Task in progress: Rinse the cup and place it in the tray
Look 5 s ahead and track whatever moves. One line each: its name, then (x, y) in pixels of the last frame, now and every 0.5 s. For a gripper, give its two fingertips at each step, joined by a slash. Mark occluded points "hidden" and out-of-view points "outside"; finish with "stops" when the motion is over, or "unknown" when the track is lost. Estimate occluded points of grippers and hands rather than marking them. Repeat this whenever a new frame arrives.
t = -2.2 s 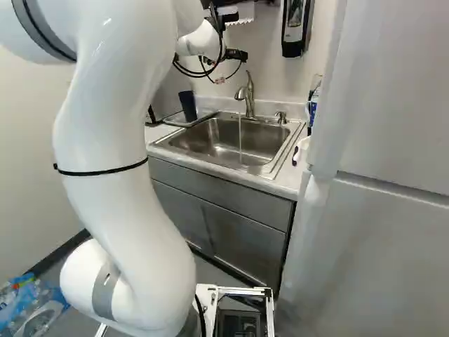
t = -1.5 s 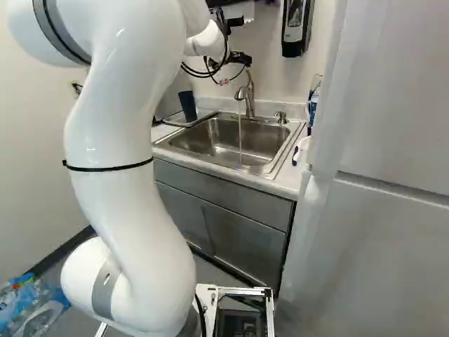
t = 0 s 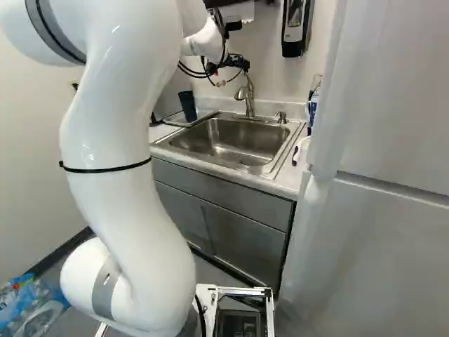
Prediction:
metal faucet handle: (249, 81) (249, 81) (249, 81) (249, 81) hidden hidden hidden hidden hidden hidden (260, 79)
black gripper with orange tips: (216, 74)/(246, 71) (216, 72)/(246, 69) (220, 67)/(252, 64) (218, 74)/(251, 72) (216, 86)/(251, 85) (214, 99)/(250, 98) stops

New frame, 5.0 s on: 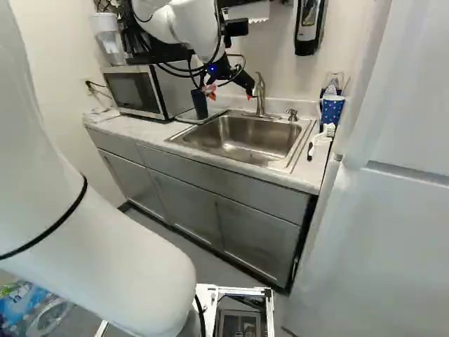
metal faucet handle: (260, 79) (268, 77) (276, 75) (284, 74) (293, 73) (301, 72) (307, 72) stops
black gripper with orange tips: (214, 99)/(249, 99) (214, 99)/(249, 99) (214, 99)/(249, 99) (214, 99)/(249, 99) (214, 99)/(249, 99) (214, 100)/(249, 99) (214, 100)/(249, 99) (214, 100)/(249, 99) (213, 103)/(248, 103) (210, 107)/(245, 108) (207, 117)/(241, 117)

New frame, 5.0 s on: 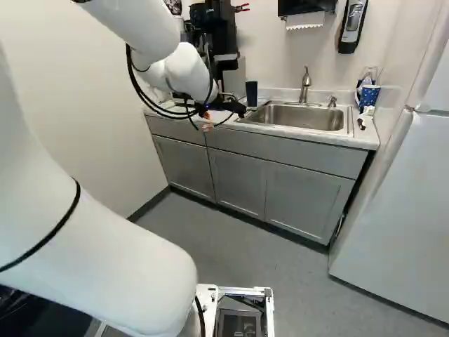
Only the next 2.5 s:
black gripper with orange tips: (207, 117)/(241, 117) (203, 127)/(236, 129) (198, 139)/(231, 142) (194, 150)/(227, 152) (191, 157)/(225, 159) (189, 159)/(224, 162)

